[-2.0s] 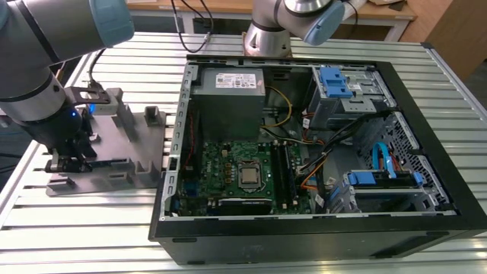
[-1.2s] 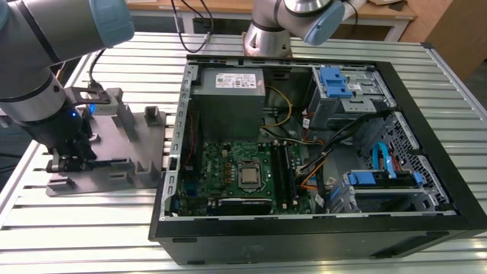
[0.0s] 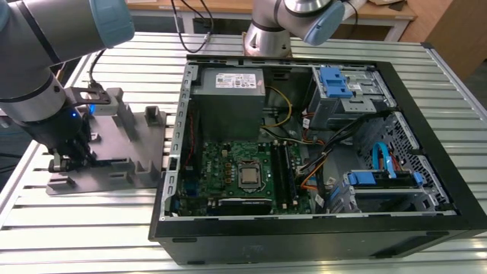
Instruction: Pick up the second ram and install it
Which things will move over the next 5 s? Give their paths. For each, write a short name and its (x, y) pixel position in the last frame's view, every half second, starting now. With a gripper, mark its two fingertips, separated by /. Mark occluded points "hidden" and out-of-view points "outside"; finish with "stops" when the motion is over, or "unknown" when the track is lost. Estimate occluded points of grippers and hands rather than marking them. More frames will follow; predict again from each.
RAM stick: (91, 164) (91, 164) (91, 164) (91, 164) (91, 164) (90, 163) (89, 162) (88, 161) (88, 159) stops
gripper: (89, 164)/(89, 165) (89, 164)/(89, 165) (89, 164)/(89, 165) (89, 164)/(89, 165) (89, 164)/(89, 164) (87, 162)/(87, 162) (87, 161)/(87, 161) (86, 160)/(86, 160) (85, 158)/(84, 158) stops

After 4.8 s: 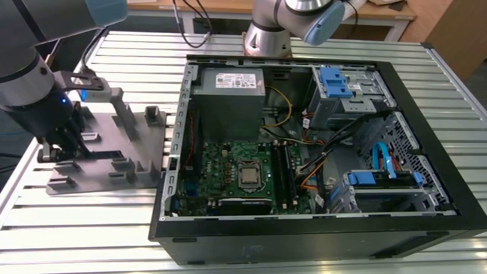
RAM stick: (86, 157) (85, 155) (84, 154) (83, 153) (82, 151) (81, 150) (81, 149) (80, 147) (79, 146) (78, 144) (77, 142)
gripper: (83, 156)/(83, 156) (81, 155)/(81, 155) (80, 153)/(80, 153) (79, 152)/(79, 152) (78, 151)/(78, 151) (77, 149)/(77, 150) (76, 148)/(76, 148) (75, 147)/(75, 147) (74, 146)/(74, 146) (73, 144)/(73, 145) (71, 142)/(71, 143)

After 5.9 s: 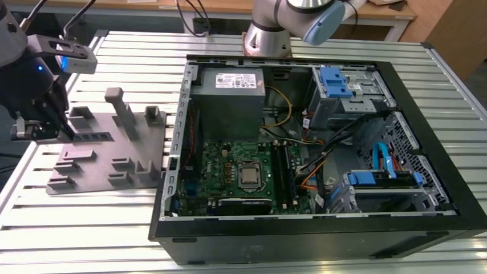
RAM stick: (75, 139) (73, 137) (70, 135) (69, 133) (67, 131) (65, 129) (63, 127) (61, 125) (59, 123) (57, 121) (54, 119)
gripper: (68, 138)/(68, 139) (66, 136)/(66, 137) (65, 134)/(65, 135) (63, 132)/(63, 133) (61, 130)/(61, 131) (60, 129)/(60, 129) (58, 127)/(58, 127) (57, 125)/(57, 125) (56, 124)/(56, 124) (54, 121)/(54, 122) (52, 119)/(52, 119)

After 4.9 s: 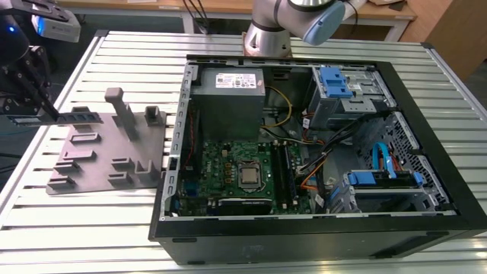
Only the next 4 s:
RAM stick: (55, 119) (53, 117) (51, 114) (49, 112) (47, 110) (45, 107) (43, 104) (41, 102) (39, 99)
gripper: (52, 119)/(52, 119) (50, 117)/(50, 117) (48, 114)/(48, 115) (46, 112)/(46, 112) (44, 110)/(44, 110) (42, 107)/(42, 108) (40, 104)/(40, 105) (38, 102)/(37, 102) (35, 99)/(35, 99)

